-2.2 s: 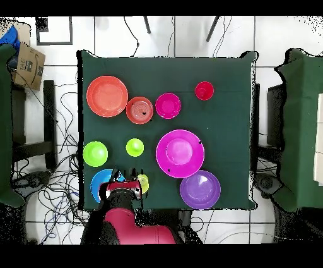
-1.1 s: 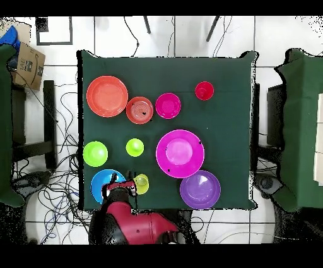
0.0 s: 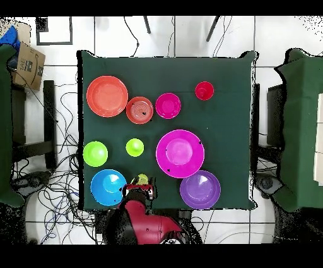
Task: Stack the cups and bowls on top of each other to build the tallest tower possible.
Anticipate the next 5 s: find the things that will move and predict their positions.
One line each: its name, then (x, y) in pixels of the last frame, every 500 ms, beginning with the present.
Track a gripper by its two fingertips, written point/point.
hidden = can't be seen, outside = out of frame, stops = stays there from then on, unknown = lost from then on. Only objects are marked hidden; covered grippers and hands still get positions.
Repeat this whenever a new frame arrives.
yellow cup: (140, 184) (140, 184) (139, 184) (140, 185) (140, 185) (139, 185) (135, 179) (129, 168) (124, 163) stops
gripper: (140, 177)/(150, 177) (149, 179)/(158, 181) (153, 184)/(162, 187) (155, 190)/(163, 194) (158, 192)/(166, 196) (152, 190)/(160, 194) (145, 187)/(153, 191) (138, 182)/(146, 186) (137, 181)/(145, 184) (138, 180)/(146, 183) (139, 175)/(147, 178)

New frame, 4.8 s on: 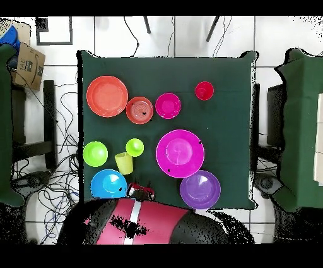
gripper: (138, 178)/(147, 181) (143, 174)/(152, 177) (150, 172)/(159, 176) (154, 170)/(163, 174) (156, 170)/(165, 173) (156, 171)/(165, 174) (155, 170)/(164, 173) (150, 170)/(160, 173) (150, 167)/(159, 169) (153, 160)/(163, 161) (161, 158)/(170, 159)

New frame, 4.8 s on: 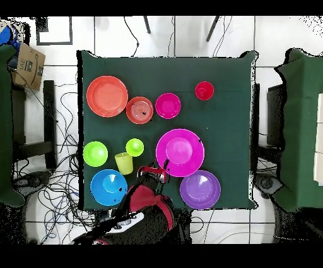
gripper: (158, 158)/(167, 160) (163, 157)/(172, 158) (163, 157)/(172, 158) (158, 156)/(167, 156) (154, 154)/(164, 153) (152, 155)/(162, 153) (149, 161)/(159, 159) (151, 166)/(159, 165) (155, 165)/(164, 165) (157, 163)/(163, 162) (160, 162)/(160, 162)

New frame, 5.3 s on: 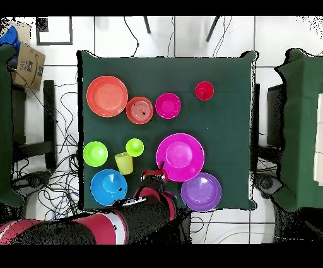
large magenta bowl: (180, 157) (182, 157) (183, 157) (184, 157) (181, 153) (176, 147) (172, 141) (172, 136) (178, 134) (185, 133) (186, 138)
gripper: (161, 162)/(161, 162) (161, 158)/(161, 158) (161, 154)/(161, 154) (164, 153)/(164, 153) (161, 147)/(161, 147) (155, 142)/(155, 142) (152, 137)/(152, 137) (151, 129)/(151, 129) (157, 125)/(157, 125) (164, 124)/(164, 124) (167, 128)/(167, 128)

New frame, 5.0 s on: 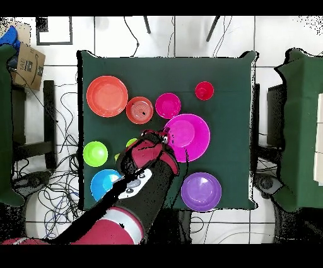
large magenta bowl: (186, 138) (182, 137) (178, 136) (175, 139) (173, 142) (170, 133) (176, 126) (191, 120) (194, 120) (194, 120) (191, 124)
gripper: (167, 128)/(167, 128) (164, 128)/(164, 128) (158, 126)/(158, 126) (157, 127)/(157, 127) (155, 127)/(155, 127) (151, 120)/(151, 120) (154, 113)/(154, 113) (175, 105)/(175, 105) (178, 107)/(178, 107) (176, 109)/(176, 109) (176, 109)/(176, 109)

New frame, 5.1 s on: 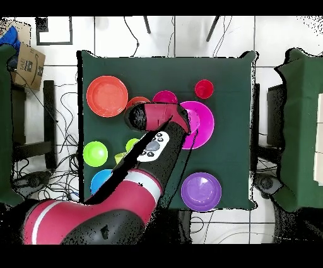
large magenta bowl: (190, 125) (190, 129) (186, 130) (178, 125) (177, 123) (174, 125) (172, 126) (171, 125) (169, 125) (168, 122) (168, 119)
gripper: (177, 109)/(177, 109) (176, 111)/(176, 111) (171, 113)/(171, 113) (164, 109)/(164, 109) (163, 106)/(163, 106) (162, 108)/(162, 108) (160, 109)/(160, 109) (159, 108)/(159, 108) (157, 108)/(157, 108) (155, 104)/(155, 104) (155, 96)/(155, 96)

